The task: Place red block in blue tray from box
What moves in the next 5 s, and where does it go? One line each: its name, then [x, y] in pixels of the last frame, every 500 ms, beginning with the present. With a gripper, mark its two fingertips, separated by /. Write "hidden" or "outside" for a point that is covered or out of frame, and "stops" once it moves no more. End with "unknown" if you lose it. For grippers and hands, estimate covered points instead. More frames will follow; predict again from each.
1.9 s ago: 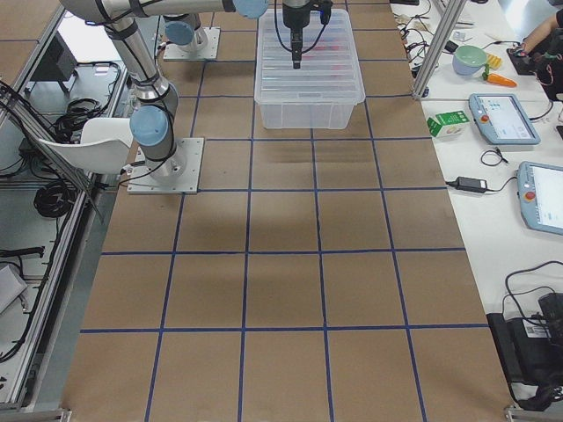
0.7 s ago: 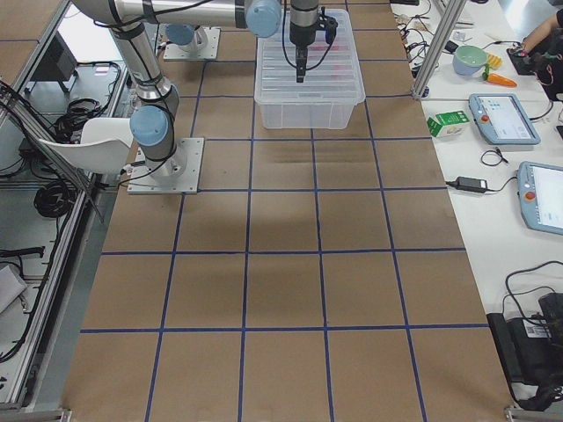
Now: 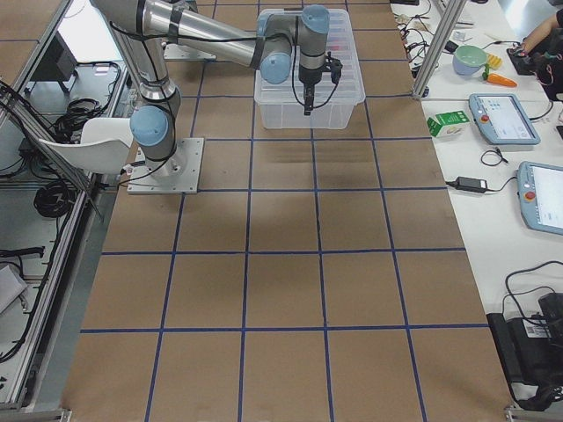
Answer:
clear plastic box lid: [307, 54] [308, 61] [309, 68] [309, 77] [308, 84] [308, 91] [308, 94] stops
left gripper: [307, 115]/[307, 112] [310, 127]/[310, 123] [313, 139]/[313, 135] [313, 149]/[313, 146] [312, 158]/[312, 154] [312, 166]/[312, 163] [310, 162]/[310, 159] [308, 154]/[308, 150] [306, 142]/[306, 138] [301, 119]/[301, 115] [297, 96]/[297, 92]

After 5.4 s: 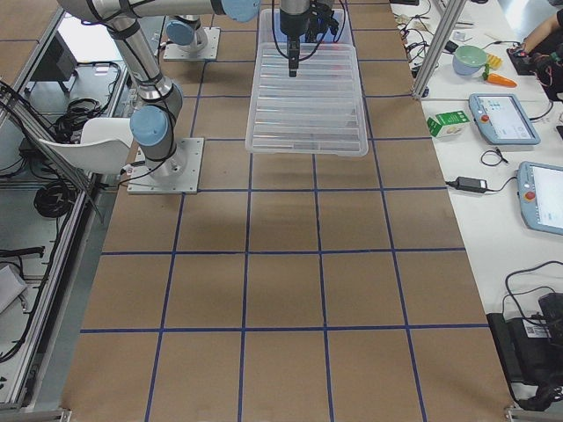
clear plastic box lid: [307, 97] [307, 97] [307, 97] [307, 97] [307, 97] [307, 97] [307, 97] [307, 97] [307, 96] [308, 90] [309, 76]
left gripper: [293, 76]/[293, 73] [293, 76]/[293, 72] [292, 75]/[292, 71] [292, 78]/[292, 74] [293, 95]/[293, 91] [294, 112]/[294, 109] [290, 141]/[290, 137] [283, 175]/[284, 170] [284, 181]/[285, 177] [288, 173]/[289, 169] [294, 154]/[294, 150]
right gripper: [311, 46]/[311, 43] [308, 41]/[308, 38] [306, 36]/[306, 34] [305, 30]/[305, 28] [307, 23]/[307, 21] [309, 15]/[309, 13] [311, 14]/[311, 13] [313, 16]/[313, 15] [313, 17]/[313, 15] [313, 16]/[313, 13] outside

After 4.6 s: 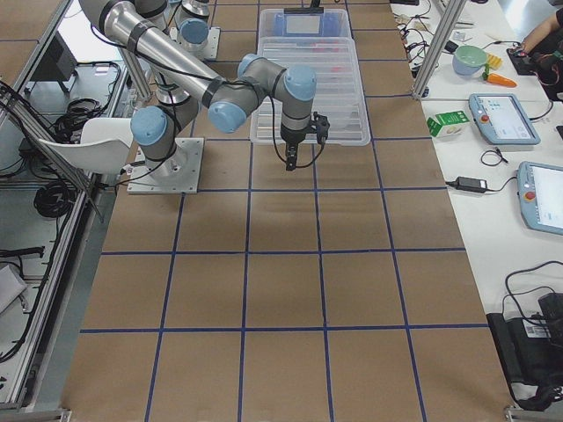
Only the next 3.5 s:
clear plastic box lid: [309, 88] [309, 73] [308, 62] [308, 55] stops
left gripper: [289, 171]/[290, 166] [294, 150]/[295, 147] [298, 135]/[298, 132] [300, 124]/[300, 120] [306, 116]/[306, 113] [303, 102]/[303, 98] [295, 83]/[295, 80] [291, 72]/[291, 69]

